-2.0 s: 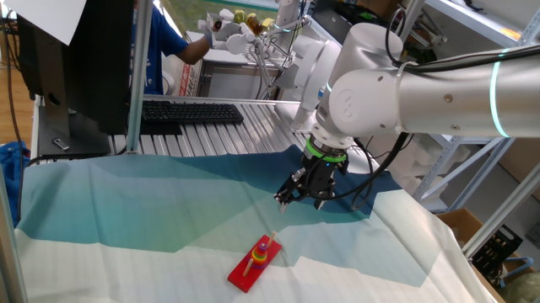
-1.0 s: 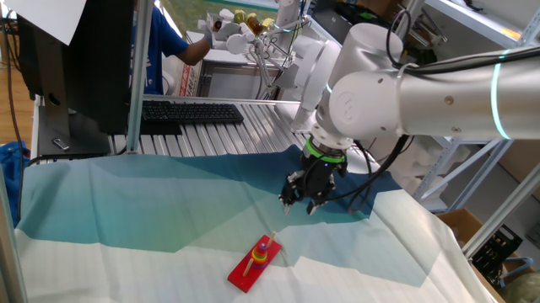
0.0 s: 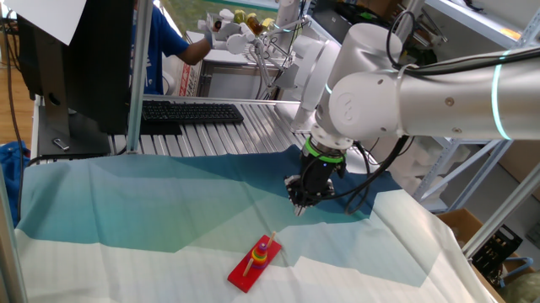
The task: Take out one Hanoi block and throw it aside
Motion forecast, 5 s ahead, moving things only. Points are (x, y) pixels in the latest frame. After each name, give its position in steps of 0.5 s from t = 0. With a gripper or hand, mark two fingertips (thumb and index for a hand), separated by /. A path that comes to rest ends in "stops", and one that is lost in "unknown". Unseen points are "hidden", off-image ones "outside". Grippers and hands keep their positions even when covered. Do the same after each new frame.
black two-finger gripper: (296, 215)/(299, 215) (296, 215)/(299, 215) (295, 216)/(298, 217) (294, 220)/(296, 221) (283, 224)/(286, 225) (278, 227)/(282, 228) (274, 232)/(276, 232) (272, 234)/(274, 235) stops
gloved human hand: (214, 28)/(208, 22) (214, 28)/(208, 22) (213, 29)/(207, 23) (209, 29)/(203, 24) (203, 31)/(197, 25) (201, 35)/(195, 29) (199, 37)/(193, 31) (197, 39)/(190, 33) (195, 40)/(188, 34) (196, 37)/(189, 30) (202, 23)/(196, 16)

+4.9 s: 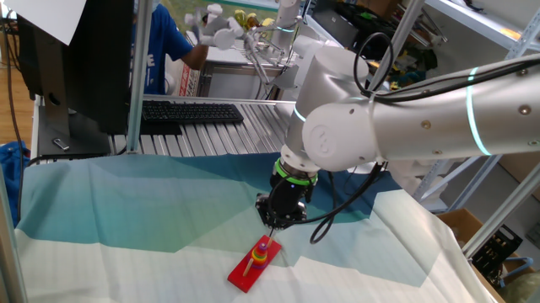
black two-finger gripper: (268, 237)/(271, 237) (269, 237)/(272, 237) (267, 234)/(270, 235) (263, 235)/(265, 236) (261, 237)/(264, 238) (262, 239)/(264, 240) (262, 242)/(264, 243) (261, 243)/(265, 244) stops
gloved human hand: (201, 24)/(194, 18) (208, 16)/(202, 9) (208, 17)/(202, 10) (206, 19)/(200, 12) (205, 21)/(199, 15) (205, 23)/(199, 16) (206, 25)/(200, 19) stops

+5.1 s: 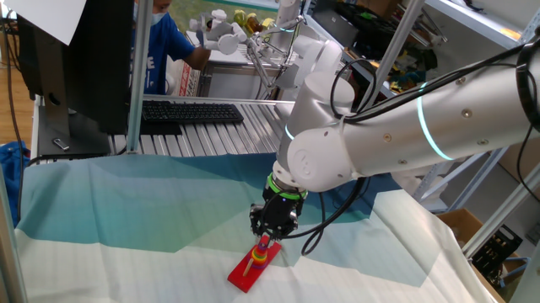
small purple ring: (262, 247) (262, 247) (262, 247) (262, 247) (262, 247) (262, 247) (264, 245) (270, 244) (278, 245) (285, 246) (285, 251)
black two-finger gripper: (256, 244)/(268, 247) (256, 244)/(268, 247) (256, 244)/(268, 247) (256, 245)/(268, 248) (257, 246)/(268, 249) (258, 246)/(267, 248) (260, 244)/(268, 247) (265, 244)/(274, 246) (273, 244)/(282, 247) (281, 245)/(290, 247) (283, 245)/(293, 247)
gloved human hand: (205, 29)/(199, 22) (205, 29)/(199, 22) (205, 29)/(199, 22) (205, 29)/(199, 22) (205, 29)/(199, 23) (205, 29)/(199, 23) (206, 28)/(200, 21) (210, 28)/(204, 21) (214, 29)/(208, 22) (219, 30)/(213, 24) (221, 30)/(215, 24)

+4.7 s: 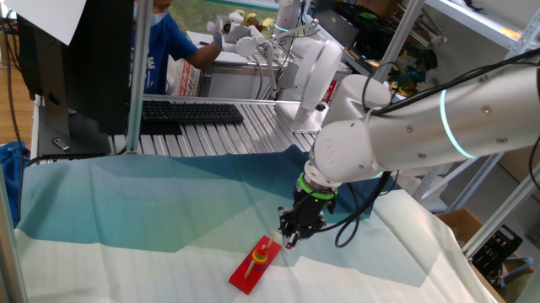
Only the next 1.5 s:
small purple ring: (289, 246) (283, 255) (277, 264) (272, 274)

